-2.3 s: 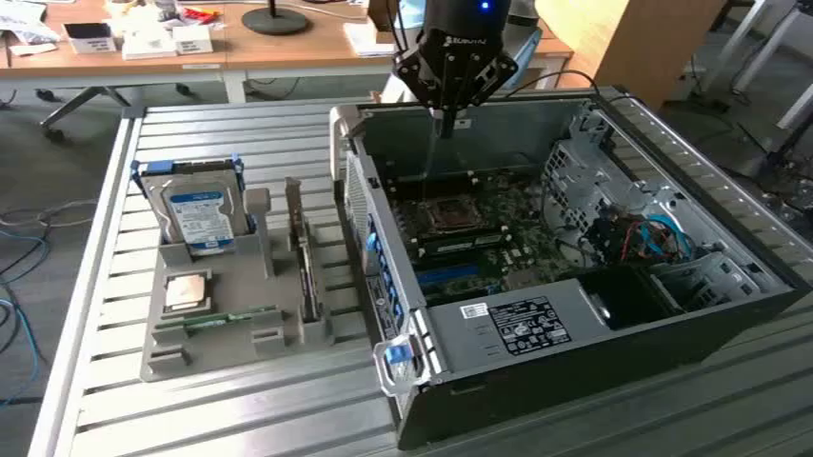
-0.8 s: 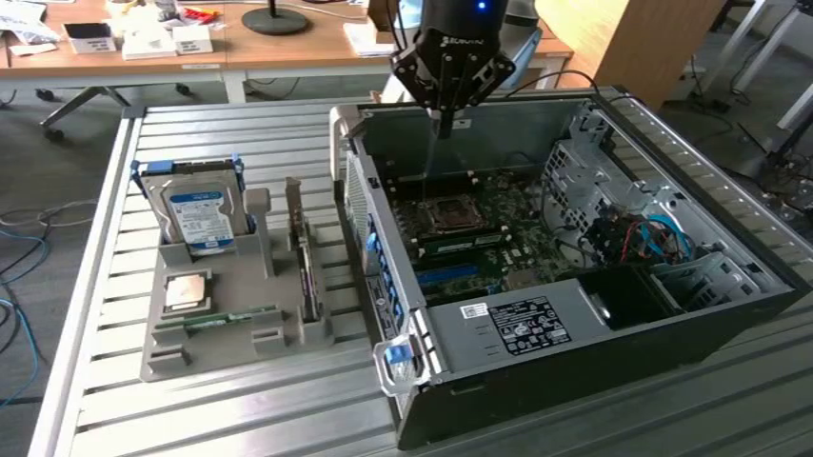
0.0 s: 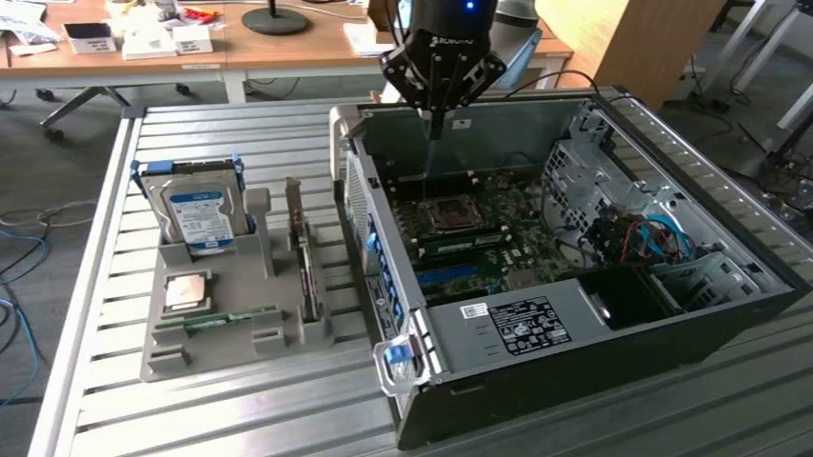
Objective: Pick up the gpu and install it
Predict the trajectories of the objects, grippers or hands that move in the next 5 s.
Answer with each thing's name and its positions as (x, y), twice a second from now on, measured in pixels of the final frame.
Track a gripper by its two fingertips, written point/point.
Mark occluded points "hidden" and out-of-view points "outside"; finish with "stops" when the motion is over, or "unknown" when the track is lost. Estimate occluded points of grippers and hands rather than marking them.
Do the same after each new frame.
gripper: (431, 136)/(430, 136) (428, 136)/(427, 136) (425, 136)/(424, 136) (422, 136)/(421, 136) (418, 137)/(418, 137) (415, 137)/(414, 137) (411, 137)/(410, 137) (406, 138)/(405, 138) (401, 138)/(400, 138) (396, 139)/(395, 139) (392, 139)/(391, 139)

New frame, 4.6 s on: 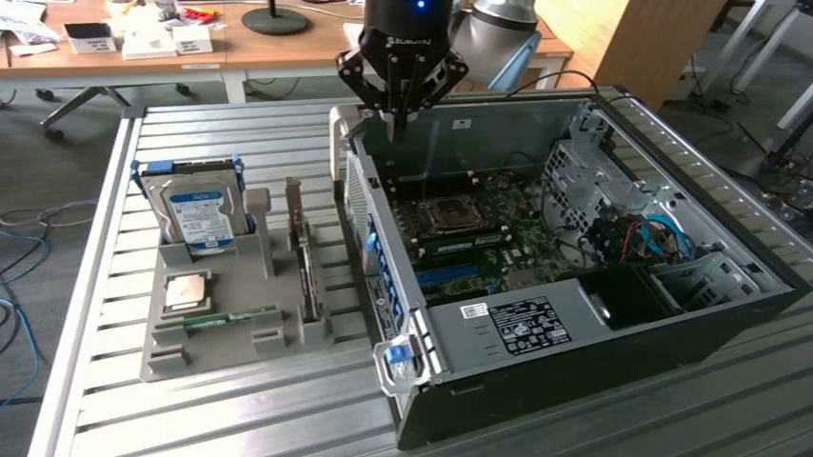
gripper: (395, 139)/(395, 139) (391, 139)/(390, 139) (387, 140)/(386, 140) (383, 140)/(382, 140) (377, 140)/(377, 140) (373, 141)/(373, 141) (370, 141)/(369, 141) (367, 141)/(366, 142) (363, 142)/(363, 142) (360, 142)/(359, 142) (356, 142)/(356, 142)

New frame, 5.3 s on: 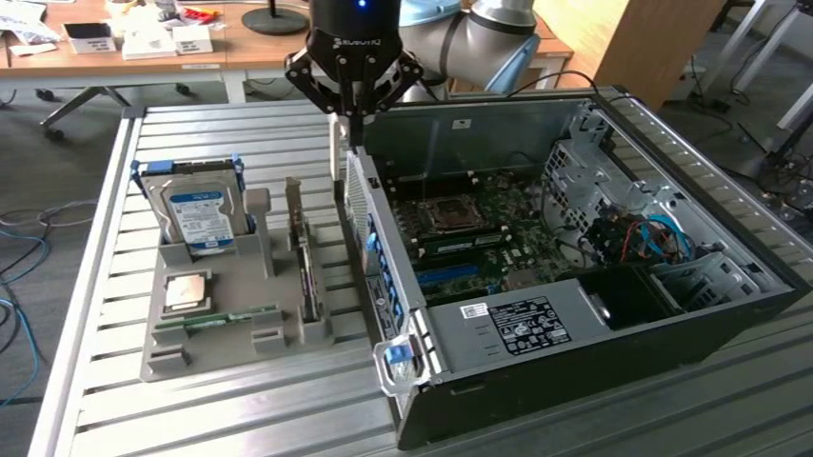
gripper: (353, 143)/(353, 143) (347, 143)/(347, 143) (340, 144)/(340, 144) (334, 144)/(333, 144) (327, 145)/(326, 145) (320, 146)/(320, 146) (314, 146)/(314, 146) (309, 147)/(308, 147) stops

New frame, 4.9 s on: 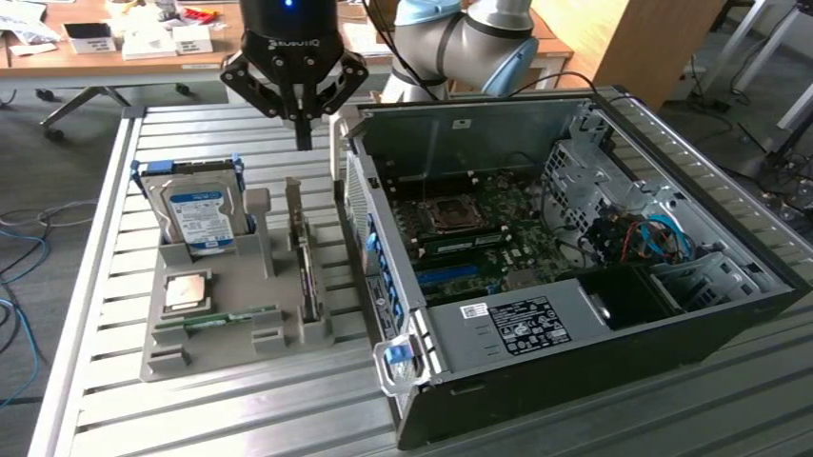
gripper: (304, 147)/(303, 147) (304, 147)/(303, 147) (304, 148)/(303, 148) (304, 151)/(304, 151) (305, 155)/(304, 155) (305, 158)/(305, 158) (306, 160)/(305, 160) (306, 162)/(306, 163) (307, 166)/(307, 166) (308, 172)/(308, 172) (309, 177)/(309, 177)

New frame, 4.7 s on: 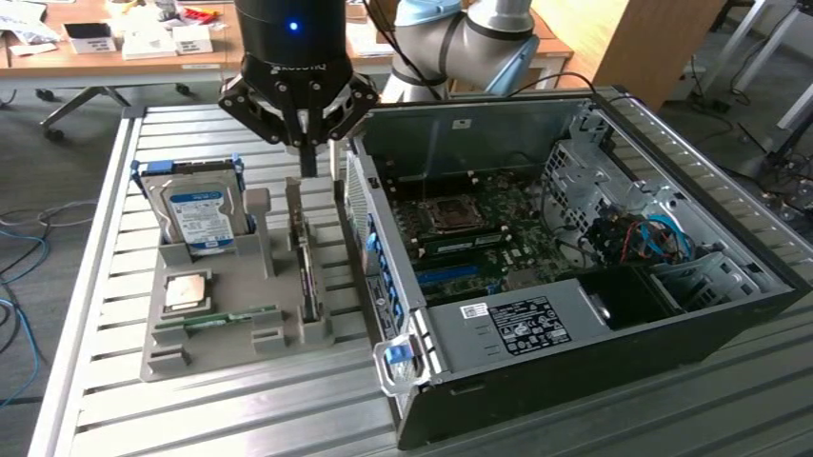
gripper: (309, 174)/(308, 174) (310, 179)/(309, 179) (311, 184)/(310, 184) (312, 188)/(311, 188) (312, 188)/(311, 188) (312, 189)/(311, 189) (312, 191)/(312, 191) stops

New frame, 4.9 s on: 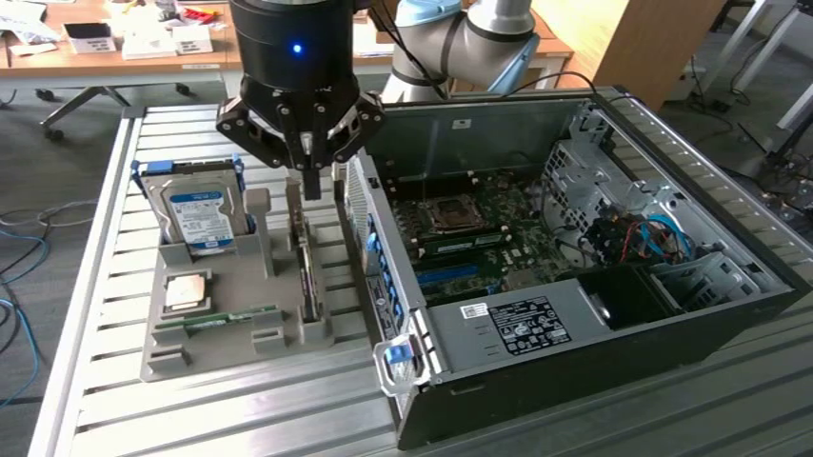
gripper: (312, 196)/(312, 196) (306, 196)/(305, 197) (304, 196)/(304, 197) (303, 195)/(302, 195) (301, 191)/(300, 191) (299, 188)/(299, 188) (299, 188)/(298, 188) (299, 188)/(298, 188) (299, 188)/(299, 188) (306, 187)/(291, 189) (316, 186)/(281, 189)

